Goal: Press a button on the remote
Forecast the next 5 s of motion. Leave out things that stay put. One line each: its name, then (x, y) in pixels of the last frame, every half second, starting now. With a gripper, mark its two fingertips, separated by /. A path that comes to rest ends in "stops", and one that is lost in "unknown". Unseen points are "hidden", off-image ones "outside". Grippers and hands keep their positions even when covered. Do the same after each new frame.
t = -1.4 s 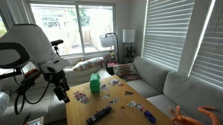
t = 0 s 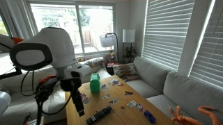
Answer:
gripper: (82, 115)/(79, 104) (93, 119)/(90, 114) (95, 116)/(95, 116) (97, 115)/(97, 115) (99, 114)/(99, 114) (100, 113)/(100, 113) (101, 115)/(101, 115) stops

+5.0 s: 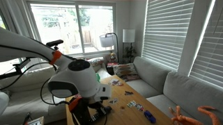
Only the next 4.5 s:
gripper: (102, 115)/(102, 115) (102, 115)/(102, 114) (102, 115)/(102, 115) (102, 115)/(102, 115) (102, 114)/(102, 114) (102, 114)/(102, 114) (103, 115)/(102, 113) (105, 113)/(99, 106) (101, 112)/(92, 101) (94, 109)/(87, 97)

